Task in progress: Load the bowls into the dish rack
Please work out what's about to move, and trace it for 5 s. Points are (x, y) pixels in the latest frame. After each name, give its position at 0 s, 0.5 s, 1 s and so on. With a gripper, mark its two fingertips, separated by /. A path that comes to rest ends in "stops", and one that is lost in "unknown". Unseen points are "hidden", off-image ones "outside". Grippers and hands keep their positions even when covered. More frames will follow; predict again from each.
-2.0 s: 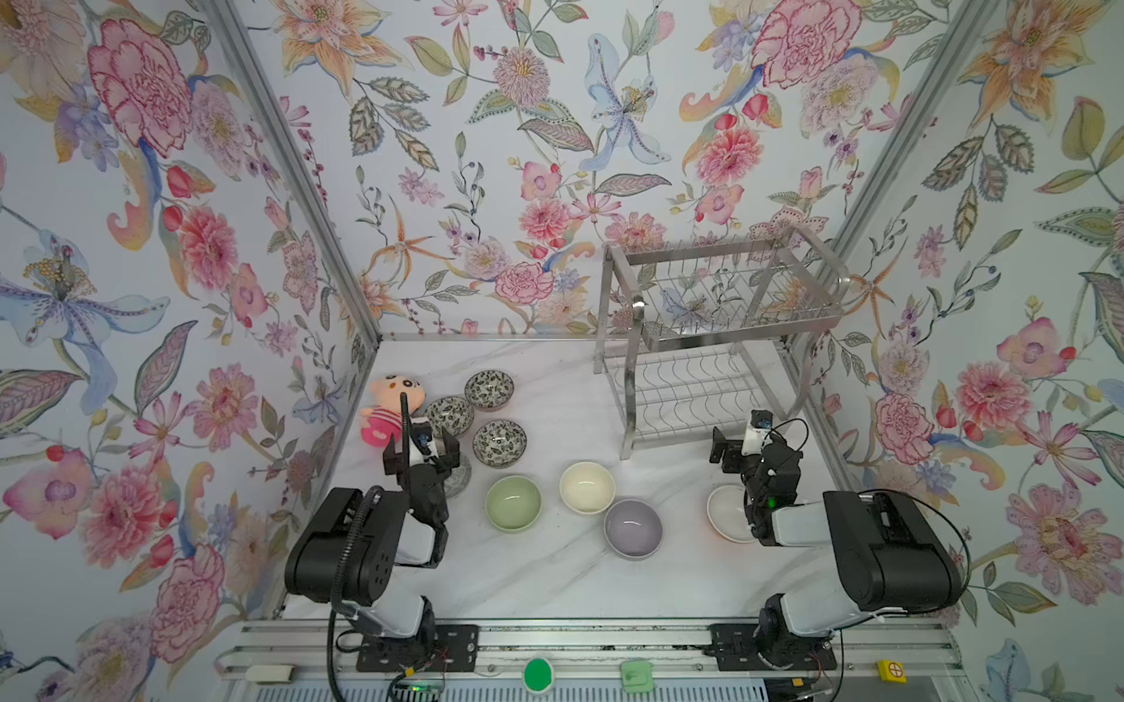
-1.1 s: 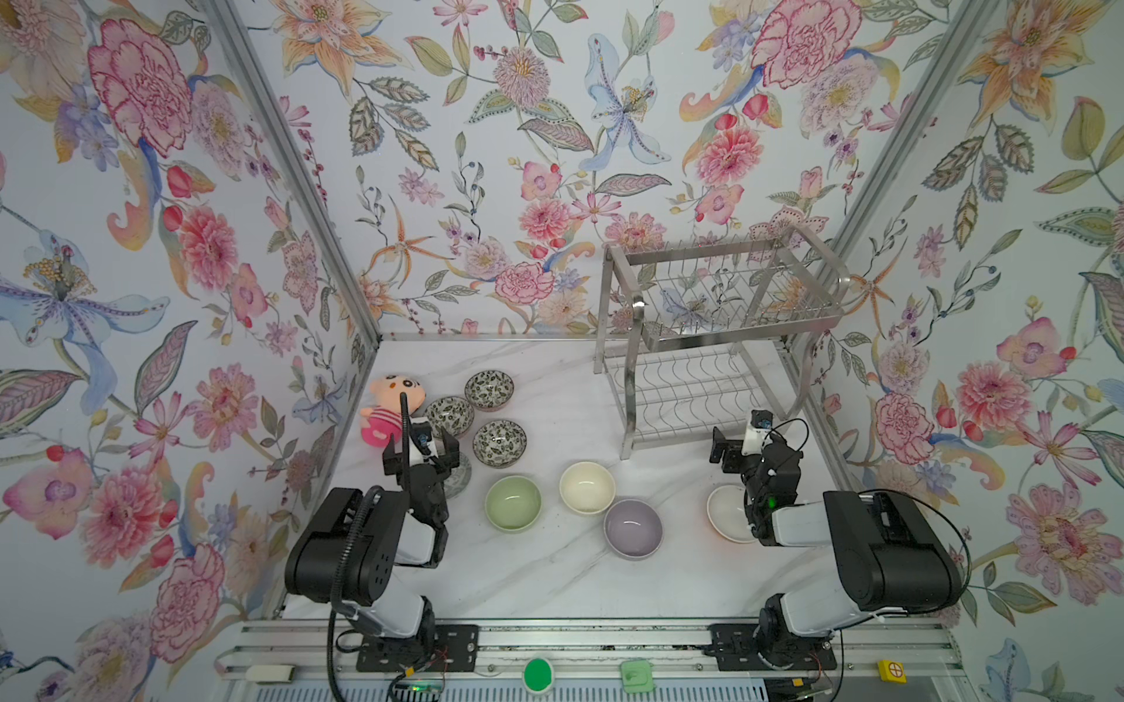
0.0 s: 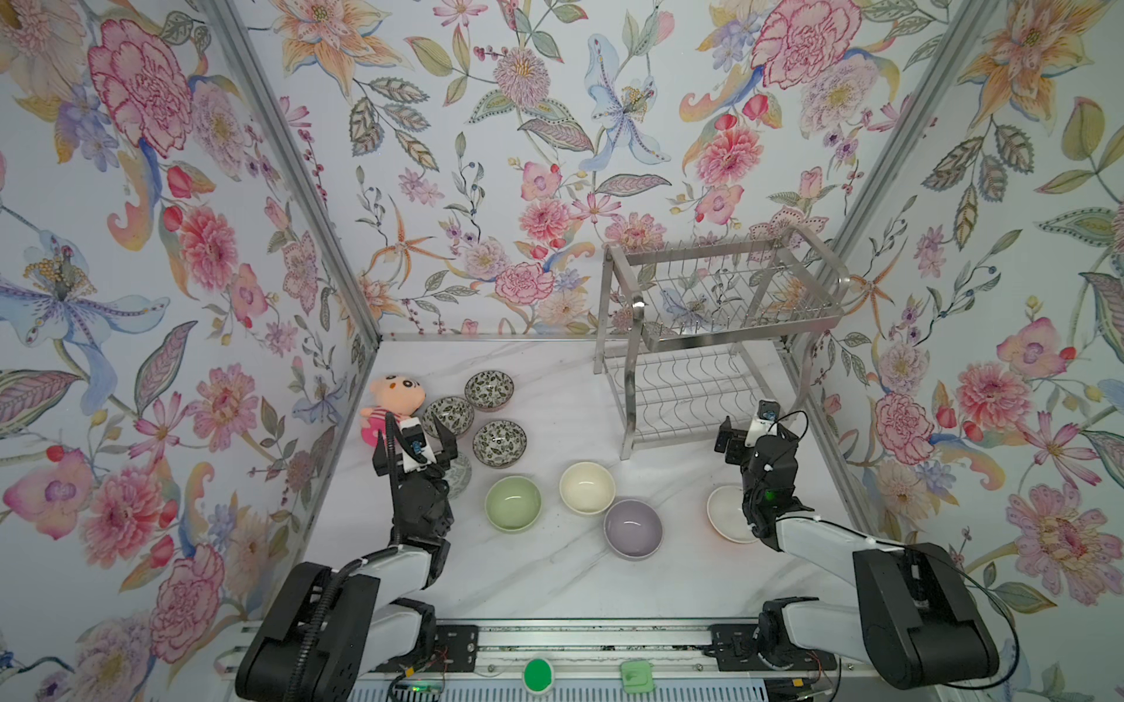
two-tier metal dish rack: (709, 340) (709, 340) (709, 340) (709, 340) (700, 339) (678, 339) (664, 337) (650, 334) (639, 331) stops
robot's left gripper: (384, 431)/(435, 417) (481, 382)/(532, 386) (616, 385)/(662, 404) (614, 380)/(657, 386) (594, 379)/(624, 381) (568, 370)/(587, 370) (557, 370)/(574, 370) (543, 371)/(559, 370) (530, 373)/(547, 372) stops
robot's right gripper: (728, 419)/(776, 426) (767, 418)/(810, 443) (748, 407)/(788, 430) (727, 398)/(770, 414) (725, 403)/(770, 418) (735, 406)/(776, 423) (736, 410)/(761, 420) (723, 402)/(735, 406) (711, 395)/(721, 396) stops

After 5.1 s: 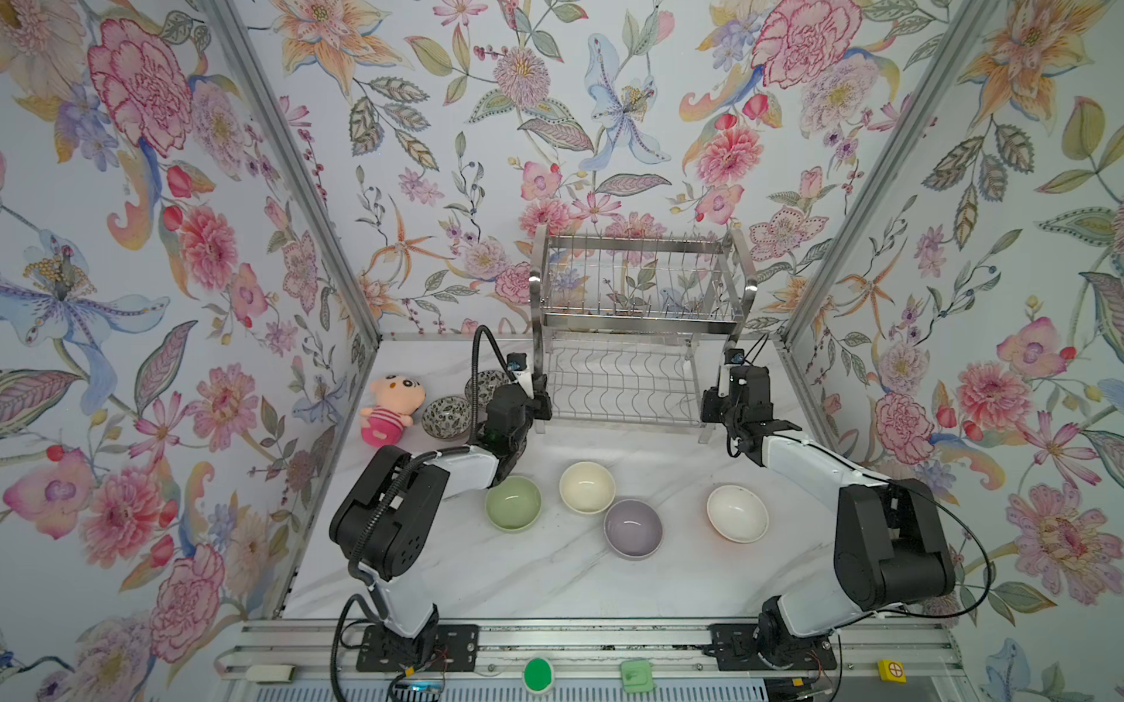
cream bowl: (587, 486) (587, 486) (587, 486) (587, 486) (587, 486) (587, 486) (587, 486) (597, 480) (614, 469) (631, 458) (634, 456)
robot's left gripper: (536, 377)/(545, 377) (538, 381)/(547, 382) (527, 385)/(550, 384) (513, 390)/(554, 389) (508, 396)/(553, 401) (511, 416)/(556, 428) (510, 431)/(555, 441) (515, 437)/(559, 446) (523, 436)/(567, 444) stops
robot's right gripper: (710, 393)/(719, 393) (712, 391)/(721, 392) (711, 391)/(725, 393) (704, 382)/(747, 390) (687, 402)/(731, 406) (628, 439)/(668, 431) (595, 470)/(622, 458) (596, 470)/(611, 463) (619, 460)/(632, 455) (654, 451)/(670, 448) (610, 452)/(629, 444)

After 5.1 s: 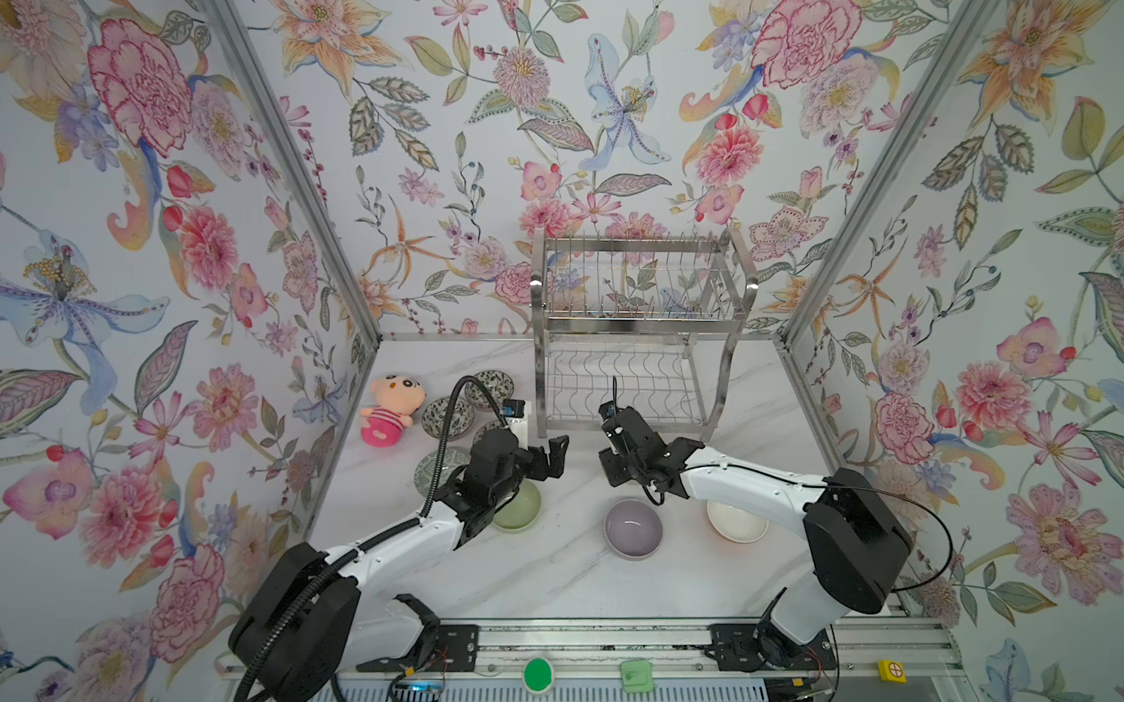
cream bowl: (634, 456) (634, 456) (634, 456) (636, 453) (632, 437) (620, 410) (610, 391) (587, 374) (572, 363) (565, 357) (562, 354)
robot's left gripper: (527, 434)/(567, 439) (531, 443)/(569, 448) (531, 446)/(569, 451) (532, 446)/(570, 450) (535, 444)/(573, 450) (545, 428)/(584, 442) (540, 419)/(580, 435) (534, 415)/(576, 429) (532, 410)/(574, 425) stops
robot's right gripper: (604, 460)/(622, 452) (602, 472)/(616, 465) (607, 468)/(613, 466) (609, 464)/(613, 463) (605, 453)/(608, 452) (602, 414)/(605, 413) (595, 385)/(596, 385) (578, 367)/(579, 368) (568, 350)/(569, 350) (560, 341)/(561, 341) (557, 338)/(557, 339)

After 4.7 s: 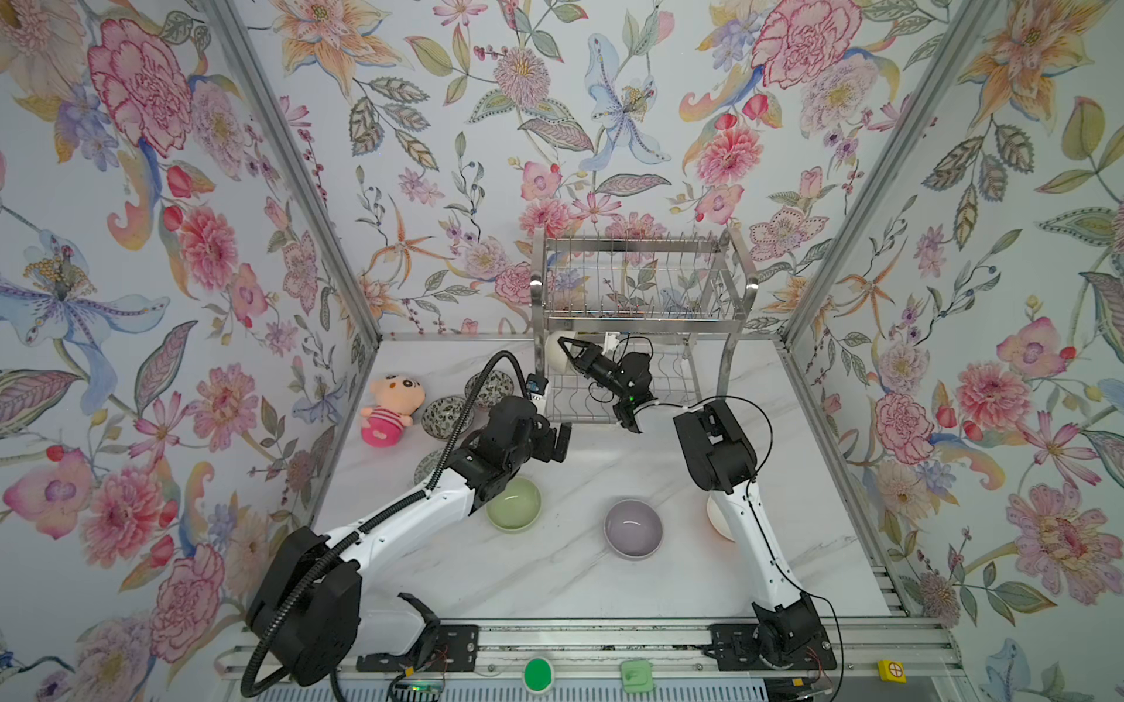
robot's right gripper: (558, 339)/(559, 340) (556, 337)/(556, 338) (559, 337)/(559, 337) (561, 336)/(561, 337) (560, 335)/(561, 336) (559, 337)/(560, 338) (558, 339)/(560, 343) (561, 342)/(564, 349) (566, 341)/(572, 351) (575, 336)/(583, 349) (582, 344)/(594, 358)

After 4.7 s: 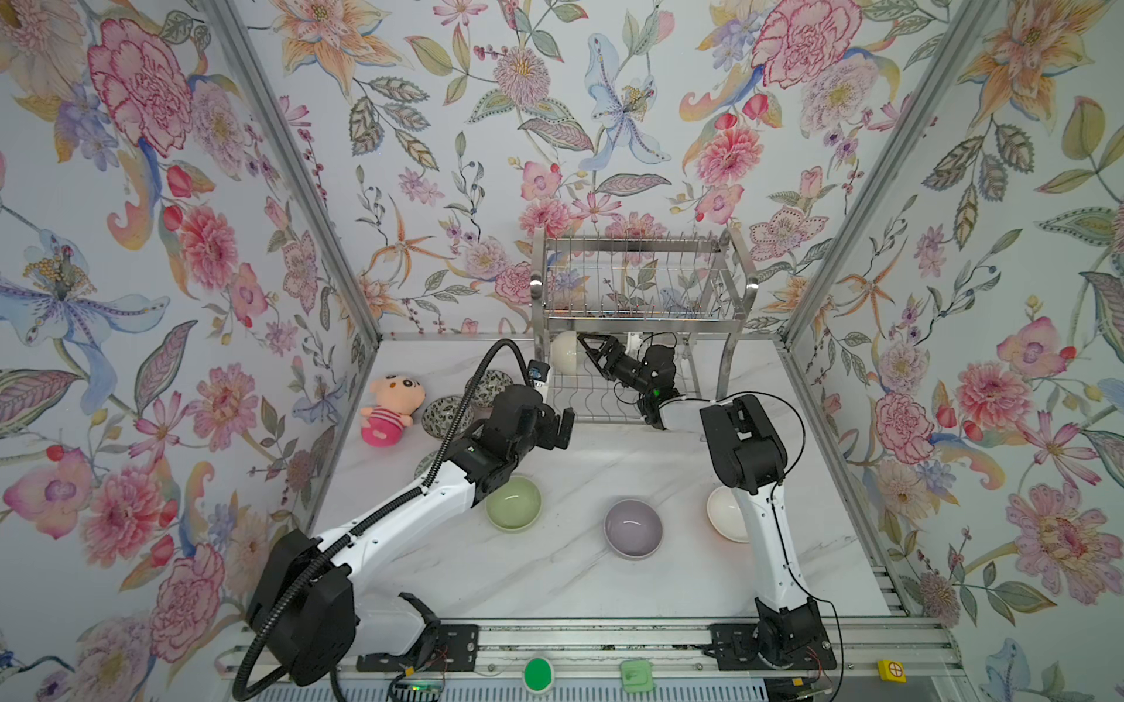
purple bowl: (632, 528) (632, 528) (632, 528) (632, 528) (632, 528) (629, 528) (601, 484) (606, 472) stops
robot's left gripper: (527, 399)/(572, 412) (533, 420)/(576, 435) (566, 454)/(605, 476) (587, 477)/(624, 503) (596, 492)/(627, 515) (605, 501)/(615, 509) (581, 468)/(585, 470) (583, 453)/(599, 461) (543, 415)/(585, 427) (506, 441)/(546, 446) (506, 443)/(545, 446)
robot's right gripper: (579, 336)/(587, 350) (583, 350)/(599, 363) (600, 386)/(630, 392) (628, 421)/(667, 418) (637, 421)/(677, 418) (640, 420)/(680, 417) (641, 420)/(681, 417) (641, 420)/(683, 416) (634, 427)/(677, 420) (578, 464)/(608, 452) (572, 473)/(586, 467)

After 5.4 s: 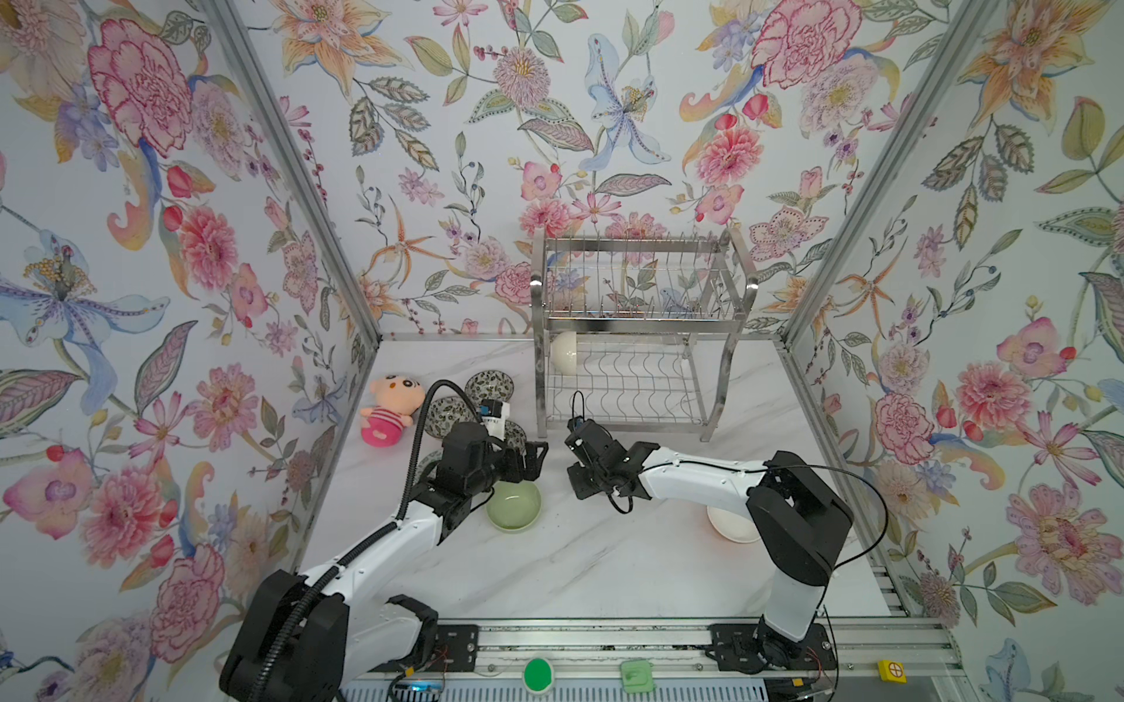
purple bowl: (608, 470) (613, 460) (613, 421) (611, 400) (603, 383) (597, 364) (594, 355) stops
robot's left gripper: (509, 443)/(547, 446) (513, 445)/(550, 449) (544, 433)/(582, 442) (553, 424)/(592, 435) (555, 414)/(594, 426) (554, 413)/(593, 425) (554, 413)/(594, 425) (553, 391)/(595, 403) stops
robot's right gripper: (578, 476)/(584, 473) (587, 469)/(589, 468) (596, 418)/(598, 418) (600, 392)/(601, 393) (594, 366)/(595, 367) (600, 348)/(600, 349) (598, 343)/(598, 344) (594, 336)/(595, 337) stops

